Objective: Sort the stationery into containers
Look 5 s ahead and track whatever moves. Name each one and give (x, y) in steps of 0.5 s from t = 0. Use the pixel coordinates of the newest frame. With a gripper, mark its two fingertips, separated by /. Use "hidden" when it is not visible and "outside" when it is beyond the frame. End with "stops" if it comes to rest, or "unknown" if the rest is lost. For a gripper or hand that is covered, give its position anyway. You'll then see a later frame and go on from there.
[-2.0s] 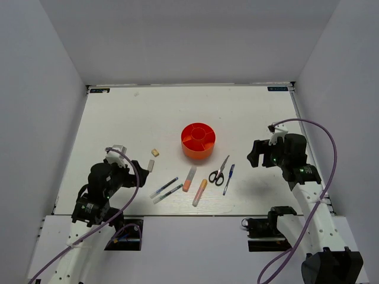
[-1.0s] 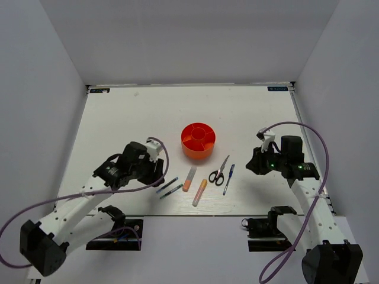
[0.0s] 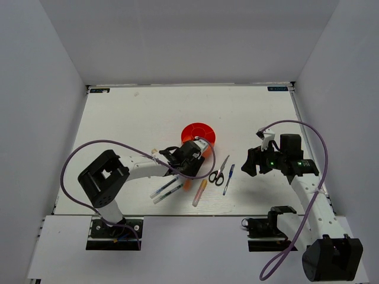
grey highlighter with orange cap: (189, 179) (189, 179) (188, 178) (192, 164) (201, 129) (204, 117) (204, 123) (201, 126) (198, 130) (196, 133) (195, 133)
robot's left gripper: (187, 168)/(196, 173) (190, 169)/(197, 174) (192, 173)/(195, 176) (198, 154)/(202, 157) (205, 116)/(209, 117) (207, 108)/(210, 109) (207, 115)/(210, 116) (203, 119)/(206, 120) (199, 123)/(205, 126) (196, 117)/(202, 120) (153, 154)/(168, 158)
robot's right gripper: (242, 168)/(254, 162) (242, 168)/(254, 162) (242, 168)/(254, 163) (242, 168)/(254, 163) (242, 168)/(254, 163) (241, 169)/(253, 164) (241, 170)/(252, 165) (240, 170)/(252, 165) (240, 171)/(252, 165) (241, 171)/(250, 165) (231, 182)/(228, 166)

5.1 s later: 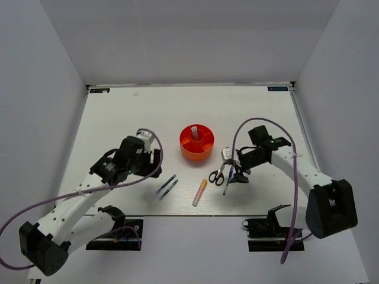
pink highlighter with yellow cap: (200, 193) (200, 193) (199, 193) (199, 193) (198, 192) hidden hidden hidden (206, 131) hidden (194, 136)
robot's left gripper: (145, 166)/(160, 169) (131, 176)/(147, 178) (128, 178)/(144, 180) (128, 178)/(144, 180) (128, 178)/(144, 180) (128, 178)/(144, 180) (128, 178)/(144, 180) (128, 178)/(144, 180) (129, 178)/(145, 180) (135, 179)/(143, 179) (144, 167)/(155, 167)
robot's right gripper: (228, 181)/(224, 165) (211, 181)/(204, 169) (207, 188)/(200, 179) (202, 185)/(200, 183) (202, 178)/(200, 175) (203, 146)/(201, 144) (212, 128)/(211, 125) (213, 127)/(211, 125) (213, 126)/(209, 122) (204, 118)/(204, 118) (216, 161)/(220, 151)

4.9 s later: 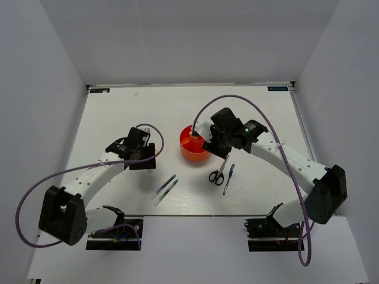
grey-white eraser: (151, 166) (151, 166) (153, 159) (179, 128) (185, 134) (186, 137) stops
small yellow eraser: (155, 153) hidden hidden (155, 153) (155, 153) (156, 153) (157, 154) (157, 153) (155, 152) (162, 146) (178, 136)
robot's left gripper: (143, 168)/(155, 167) (148, 164)/(156, 164) (154, 158)/(157, 158) (181, 123)/(183, 123) (185, 131)/(189, 131) (184, 131)/(184, 131) (152, 151)/(161, 149) (153, 153)/(162, 150) (152, 153)/(157, 151) (159, 150)/(161, 150) (178, 133)/(180, 133)
robot's right gripper: (215, 154)/(218, 143) (216, 165)/(221, 157) (219, 167)/(225, 158) (223, 163)/(227, 159) (223, 163)/(228, 157) stops

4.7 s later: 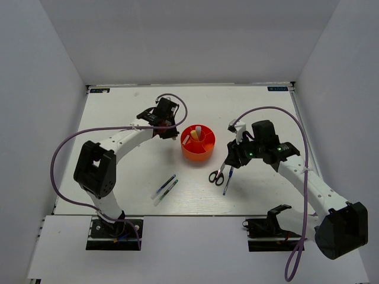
small yellow eraser: (174, 137) (181, 136) (186, 136) (187, 140) stops
robot's left gripper: (173, 136)/(175, 136) (185, 131)/(186, 131) (186, 135)/(188, 135) (183, 135)/(189, 134) (158, 148)/(172, 149) (136, 173)/(152, 175) stops
robot's right gripper: (225, 162)/(230, 157) (225, 162)/(230, 157) (225, 163)/(230, 158) (225, 163)/(230, 157) (228, 164)/(231, 161) (232, 168)/(235, 167) (229, 169)/(234, 168) (224, 169)/(229, 169) (221, 169)/(225, 169) (221, 170)/(226, 170) (225, 167)/(228, 166)

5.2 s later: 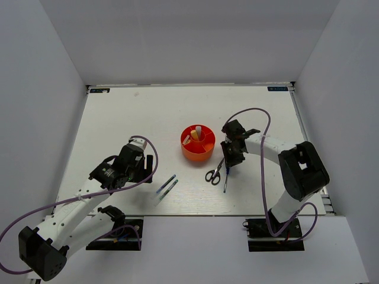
blue ballpoint pen: (227, 177) (232, 176) (229, 166) (217, 129) (211, 117) (207, 119) (201, 124) (196, 129) stops
robot's left gripper: (135, 174)/(151, 175) (135, 174)/(151, 175) (138, 176)/(154, 178) (143, 176)/(158, 179) (143, 178)/(158, 181) (143, 179)/(157, 182) (143, 179)/(158, 182) (146, 179)/(156, 181) (151, 175)/(159, 179) (165, 174)/(170, 176) (169, 176)/(173, 178)
robot's right gripper: (227, 166)/(230, 165) (228, 165)/(228, 165) (224, 156)/(224, 156) (214, 116)/(214, 116) (209, 98)/(209, 98) (206, 100)/(206, 100) (202, 112)/(206, 112) (205, 110)/(209, 109) (219, 144)/(221, 143) (225, 153)/(226, 152) (227, 153)/(229, 151)

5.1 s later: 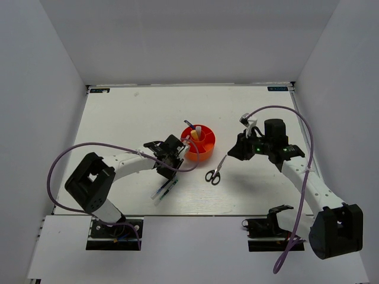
blue pen with clear cap: (163, 186) (175, 171) (188, 153) (202, 137) (201, 141) (200, 148) (200, 152) stops
robot's left gripper: (169, 177)/(173, 179) (170, 179)/(170, 179) (189, 151)/(189, 151) (207, 129)/(207, 129) (207, 132)/(207, 132) (199, 135)/(205, 139) (196, 143)/(196, 143) (171, 172)/(176, 176) (170, 182)/(174, 185) (170, 186)/(173, 188) (179, 178)/(179, 178)
robot's right gripper: (228, 152)/(230, 151) (229, 152)/(232, 150) (231, 151)/(231, 151) (232, 153)/(232, 153) (232, 151)/(232, 151) (232, 151)/(233, 151) (233, 152)/(234, 152) (233, 154)/(237, 152) stops

